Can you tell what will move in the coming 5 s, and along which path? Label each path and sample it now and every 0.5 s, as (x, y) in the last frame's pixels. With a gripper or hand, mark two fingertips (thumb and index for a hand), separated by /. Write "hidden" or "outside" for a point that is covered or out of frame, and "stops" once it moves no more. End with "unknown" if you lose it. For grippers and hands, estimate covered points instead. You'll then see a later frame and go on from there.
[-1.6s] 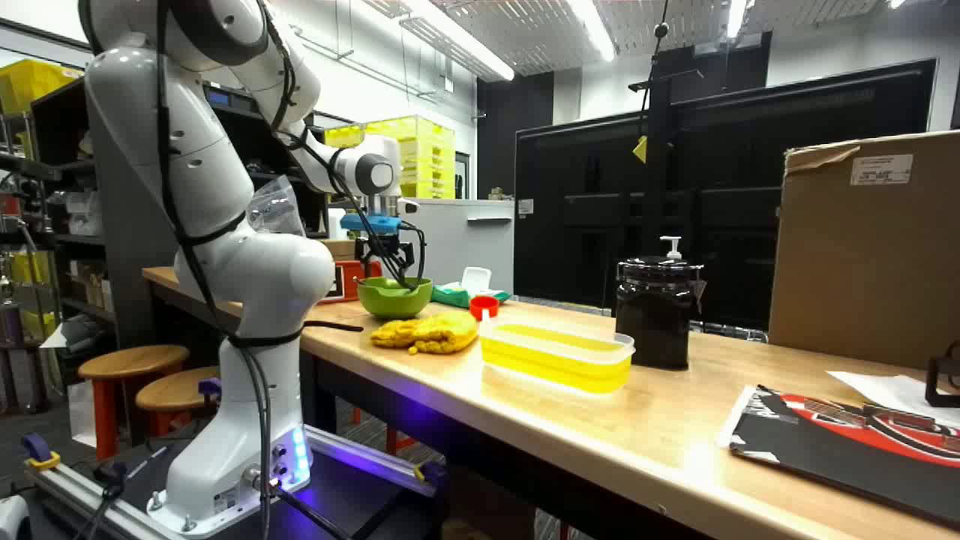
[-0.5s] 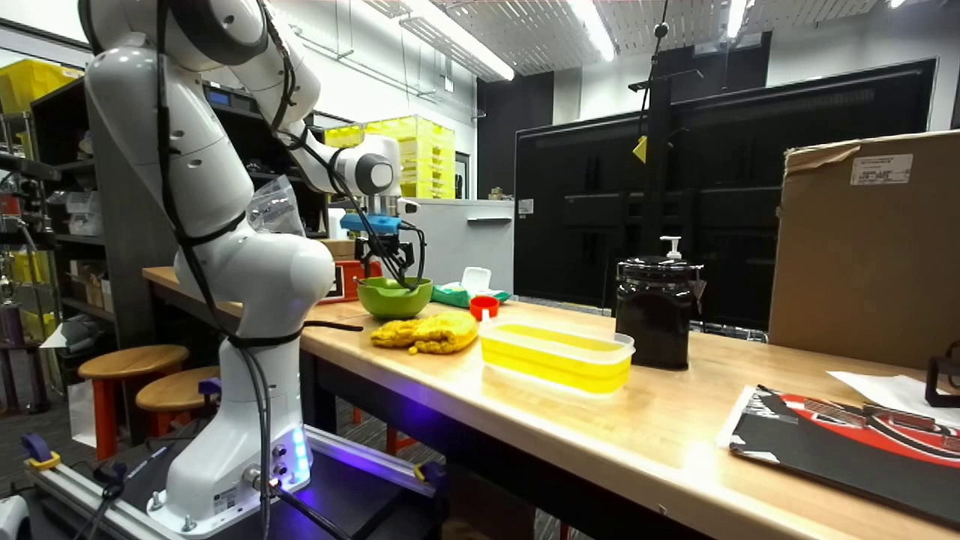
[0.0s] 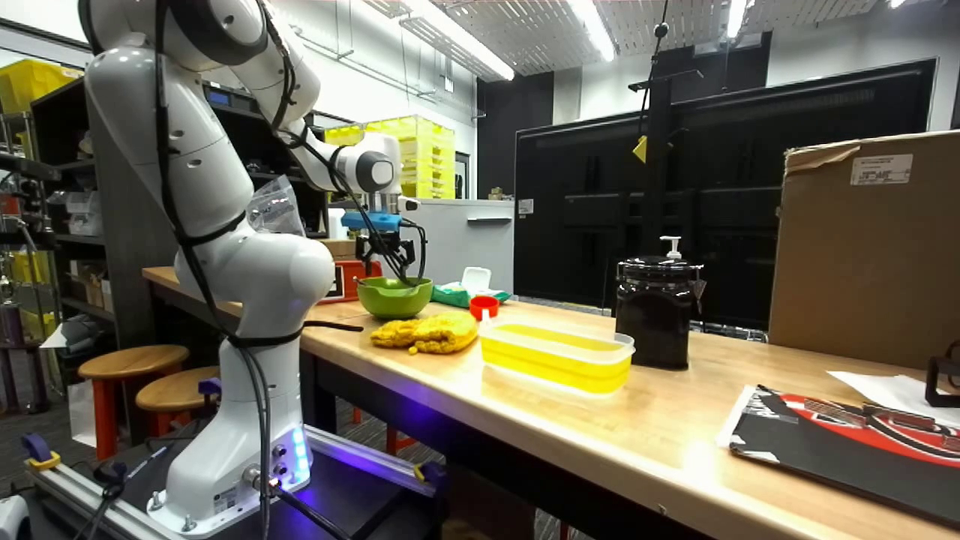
gripper: (402, 280)/(371, 276) (419, 264)/(388, 265) (434, 253)/(404, 254) (435, 254)/(405, 255) (443, 252)/(412, 253) (457, 253)/(427, 255) (471, 252)/(442, 255) (481, 254)/(454, 257) (486, 264)/(460, 266) (486, 268)/(460, 268) (483, 272)/(457, 270)

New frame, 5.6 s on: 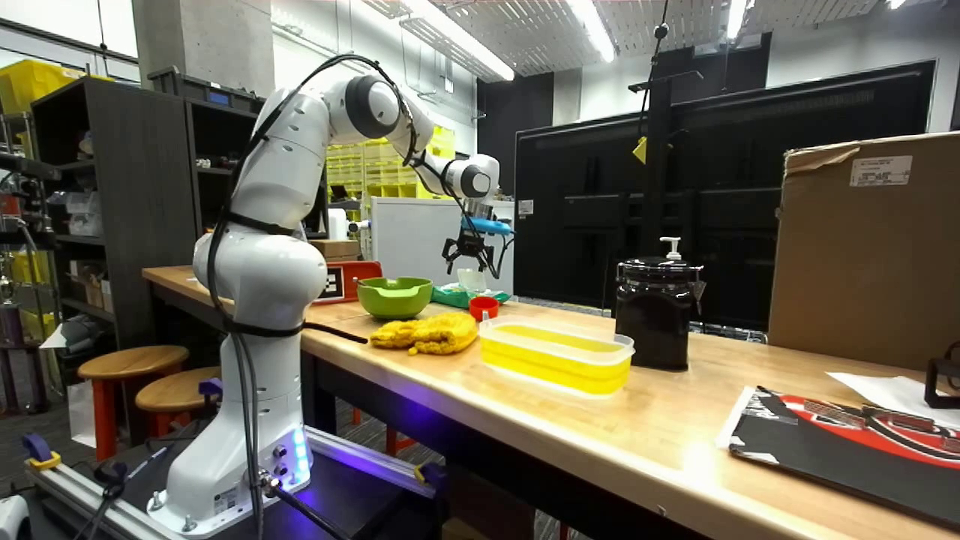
gripper: (477, 277)/(450, 274) (469, 272)/(440, 265) (462, 276)/(433, 268) (463, 265)/(435, 259) (467, 263)/(440, 258) (472, 274)/(445, 269) (474, 279)/(447, 274) (472, 282)/(446, 276) (472, 282)/(445, 276) (467, 284)/(440, 278) (464, 289)/(436, 283)

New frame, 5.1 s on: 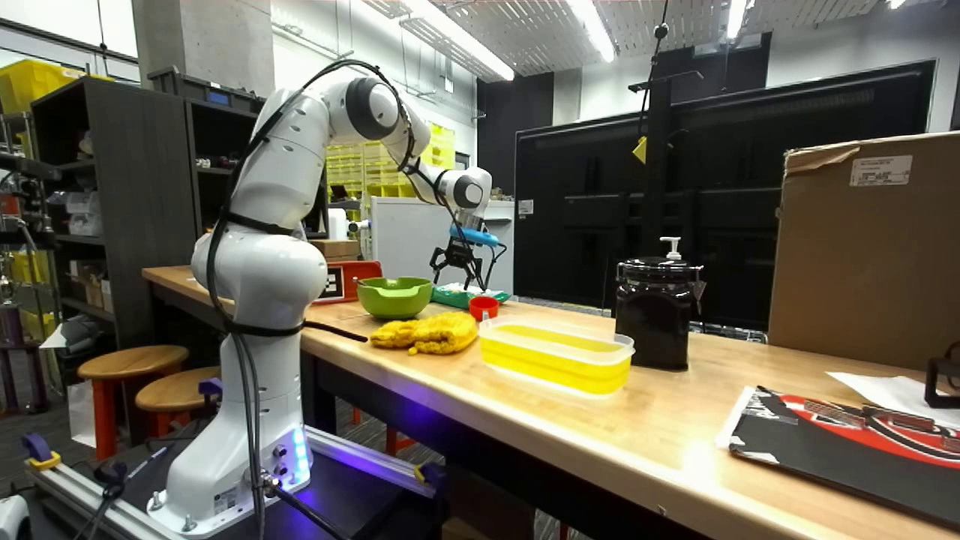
gripper: (464, 290)/(437, 284) (463, 291)/(436, 286) (462, 292)/(435, 286) (462, 291)/(435, 285) (462, 290)/(434, 284) (462, 285)/(435, 281) (464, 274)/(436, 271) (460, 259)/(432, 259) (447, 243)/(419, 243) stops

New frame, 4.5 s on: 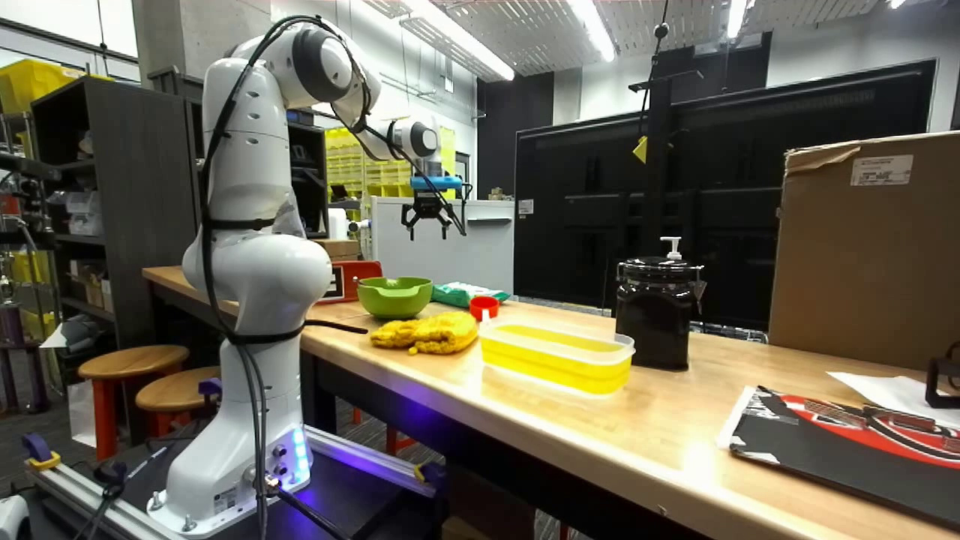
gripper: (443, 239)/(414, 240) (442, 242)/(413, 243) (421, 245)/(393, 244) (389, 244)/(363, 244) (385, 245)/(360, 246) (384, 248)/(360, 248) (375, 251)/(353, 249) (368, 260)/(347, 257) (363, 272)/(345, 268) (355, 276)/(350, 275) (354, 275)/(351, 274)

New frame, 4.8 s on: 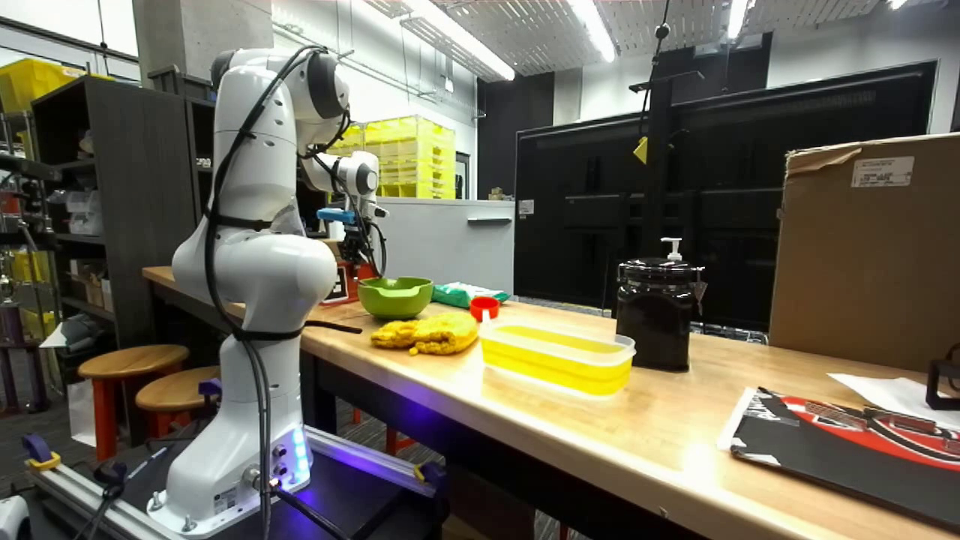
red plastic container lid: (346, 283) (349, 274) (352, 264) (355, 254) (370, 238) (388, 226) (414, 216) (450, 208) (508, 202) (586, 200) (628, 207)
gripper: (354, 276)/(351, 275) (353, 272)/(350, 272) (355, 260)/(352, 260) (364, 246)/(361, 246) (376, 233)/(373, 233) (394, 221)/(391, 221) (419, 212)/(415, 212) (447, 207)/(442, 207) (496, 199)/(489, 199) (561, 198)/(555, 197) (598, 204)/(594, 204)

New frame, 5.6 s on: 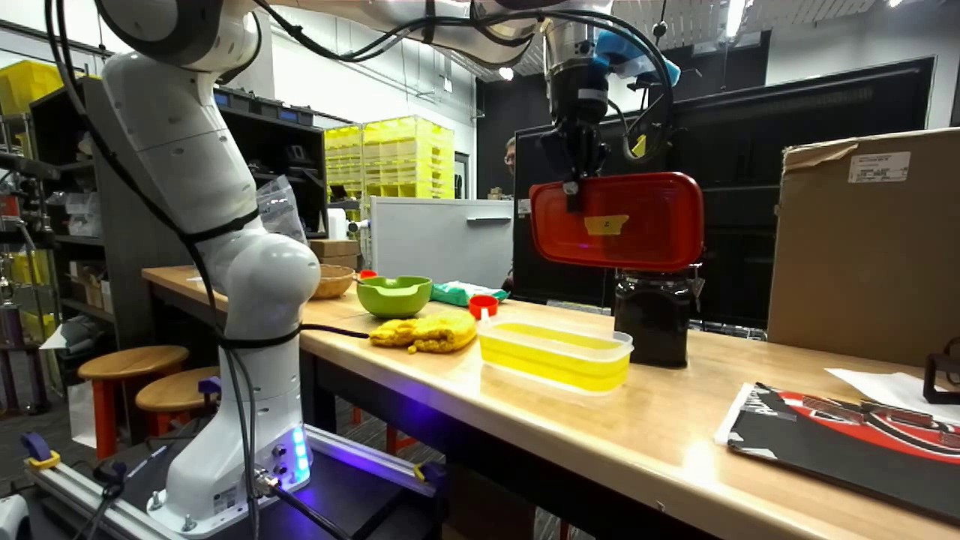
red plastic container lid: (615, 222) (581, 220) (558, 220) (555, 240) (552, 256) (555, 256) (556, 262) (570, 258) (561, 265) (554, 272) (550, 284)
human hand on the right: (502, 285)/(504, 291) (435, 272)/(437, 278) (346, 216)/(341, 220) (322, 202)/(317, 204) (300, 191)/(296, 190) (293, 198)/(287, 200) (295, 200)/(289, 202) (296, 193)/(289, 195) (319, 187)/(312, 189) (338, 181)/(330, 185) outside
human hand on the left: outside outside (338, 234)/(333, 240) outside outside outside outside outside outside (360, 172)/(358, 166) outside
gripper: (583, 211)/(578, 211) (544, 206)/(539, 204) (528, 207)/(524, 204) (530, 230)/(527, 226) (528, 238)/(526, 233) (531, 237)/(529, 232) (532, 246)/(530, 240) (545, 242)/(543, 237) (538, 244)/(535, 240) (531, 257)/(529, 252) (528, 267)/(527, 262)

